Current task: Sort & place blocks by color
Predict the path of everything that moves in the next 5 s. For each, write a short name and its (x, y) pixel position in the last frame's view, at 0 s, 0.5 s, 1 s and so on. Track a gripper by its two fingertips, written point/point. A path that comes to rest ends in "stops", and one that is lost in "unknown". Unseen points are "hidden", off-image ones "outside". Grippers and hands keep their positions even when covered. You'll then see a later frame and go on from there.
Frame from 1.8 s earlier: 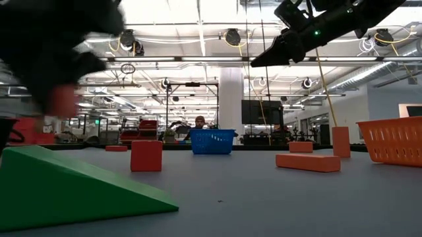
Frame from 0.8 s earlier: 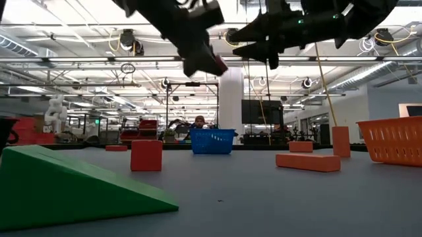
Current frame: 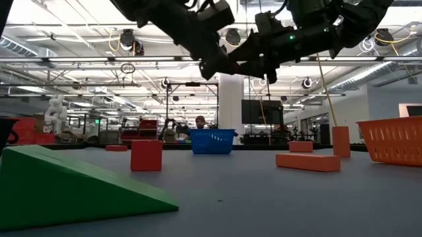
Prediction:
small red block: (229, 66) (229, 63) (234, 69) (257, 71) (313, 72) (373, 81) (404, 87) hidden hidden hidden hidden
robot's left gripper: (232, 63)/(236, 69) (236, 57)/(239, 63) (236, 57)/(239, 63) (216, 47)/(229, 66) (224, 63)/(234, 68) (225, 61)/(237, 63) (240, 66)/(248, 58) (245, 49)/(250, 41) (246, 39)/(247, 33) (215, 30)/(215, 23) (202, 32)/(201, 23)
robot's right gripper: (228, 66)/(234, 76) (228, 66)/(234, 75) (230, 68)/(234, 74) (247, 75)/(248, 77) (312, 68)/(306, 72) (388, 69)/(375, 78) (420, 76)/(399, 91) (421, 75)/(398, 91) (394, 81)/(373, 95) (394, 58)/(360, 74) (378, 69)/(345, 81)

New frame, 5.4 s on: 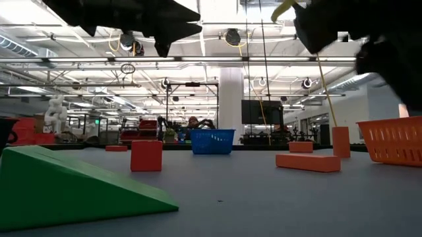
red block: hidden hidden hidden hidden hidden hidden (402, 59) (416, 84) hidden hidden hidden
robot's left gripper: (201, 28)/(199, 17) (199, 23)/(196, 12) (188, 5)/outside outside outside outside outside outside outside outside (176, 15)/(173, 8)
robot's right gripper: outside/(419, 94) outside outside outside outside outside (393, 54)/(397, 59) outside outside (352, 76)/(355, 80) (341, 97)/(349, 99)

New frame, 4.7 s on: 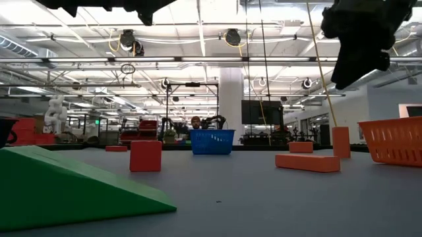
orange cylinder block: (341, 142) (341, 142) (341, 142) (341, 142) (351, 142) (355, 142) (355, 142) (355, 142) (356, 142) (325, 125) (262, 87)
robot's left gripper: outside (171, 34)/(169, 28) (171, 37)/(169, 31) (170, 41)/(167, 34) (168, 44)/(166, 38) (168, 44)/(166, 38) (167, 46)/(164, 40) (166, 48)/(163, 42) (166, 48)/(163, 42) (166, 49)/(163, 43) (170, 41)/(169, 38)
robot's right gripper: (335, 76)/(339, 82) (334, 107)/(346, 108) (339, 128)/(349, 127) (331, 127)/(341, 126) (333, 126)/(336, 125) (336, 127)/(336, 127) (331, 121)/(335, 123) (350, 130)/(356, 130) (353, 136)/(357, 134) (341, 133)/(343, 133) (254, 58)/(255, 65)

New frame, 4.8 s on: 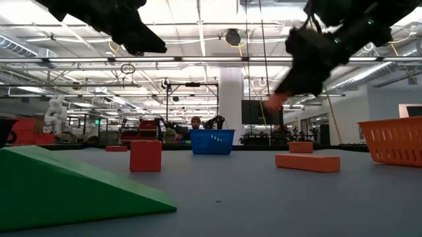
orange cylinder block: (278, 100) (238, 66) (198, 33) (194, 38) (190, 43) (191, 43) (191, 43) (178, 45) (155, 50) (140, 46) (139, 56)
robot's left gripper: (167, 50)/(165, 45) (175, 26)/(174, 26) (181, 38)/(181, 44) (182, 29)/(186, 33) (189, 41)/(193, 46) (189, 44)/(192, 47) (188, 47)/(191, 50) (184, 54)/(186, 57) (155, 51)/(157, 52) (138, 52)/(137, 49) (140, 61)/(139, 59)
robot's right gripper: (281, 95)/(283, 100) (231, 33)/(231, 42) (200, 27)/(201, 36) (197, 33)/(198, 42) (191, 35)/(193, 44) (191, 34)/(192, 44) (191, 37)/(193, 47) (191, 52)/(194, 61) (195, 71)/(198, 78) (200, 69)/(203, 76) (212, 56)/(211, 61)

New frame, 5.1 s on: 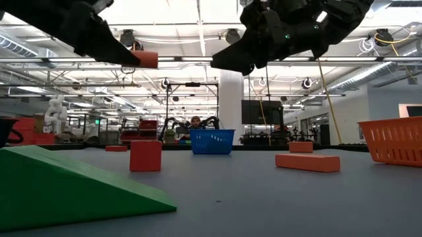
orange cylinder block: (140, 59) (84, 70) (29, 80) hidden hidden hidden hidden hidden hidden hidden hidden
red square block: (146, 156) (146, 156) (146, 156) (146, 156) (146, 156) (146, 156) (146, 156) (146, 156) (146, 152) (139, 153) (131, 155)
robot's left gripper: (141, 63)/(141, 62) (114, 90)/(107, 86) (33, 88)/(20, 81) outside outside (106, 61)/(80, 50) (148, 91)/(123, 89) (168, 119)/(129, 128) (187, 130)/(143, 143) (175, 136)/(124, 149) (168, 141)/(107, 158)
robot's right gripper: (214, 58)/(213, 63) (220, 73)/(218, 78) (223, 80)/(222, 85) (223, 80)/(222, 85) (222, 79)/(221, 84) (218, 76)/(218, 80) (218, 79)/(220, 82) (235, 64)/(239, 67) (264, 43)/(267, 48) (279, 40)/(281, 48) (279, 38)/(281, 46)

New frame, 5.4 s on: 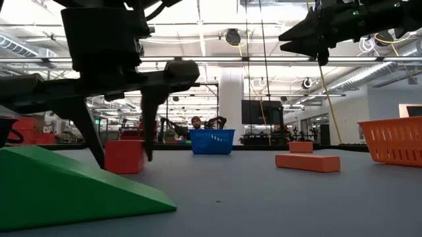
red square block: (124, 157) (179, 127) (213, 90) (221, 72) (220, 64) (220, 57) (222, 54) (238, 64) (284, 71) (348, 70) (408, 70)
robot's left gripper: (154, 164)/(115, 174) (174, 139)/(157, 147) (222, 83)/(223, 88) (226, 69)/(228, 75) (226, 55)/(229, 61) (225, 52)/(229, 58) (228, 48)/(231, 53) (198, 41)/(210, 53) (197, 60)/(203, 61) (207, 72)/(212, 70) (198, 85)/(204, 83)
robot's right gripper: (279, 37)/(281, 45) (279, 33)/(280, 42) (268, 36)/(269, 46) (245, 49)/(251, 67) (222, 48)/(229, 67) (222, 49)/(228, 64) (224, 55)/(229, 63) (230, 67)/(233, 71) (283, 47)/(283, 54) (334, 66)/(333, 75) outside

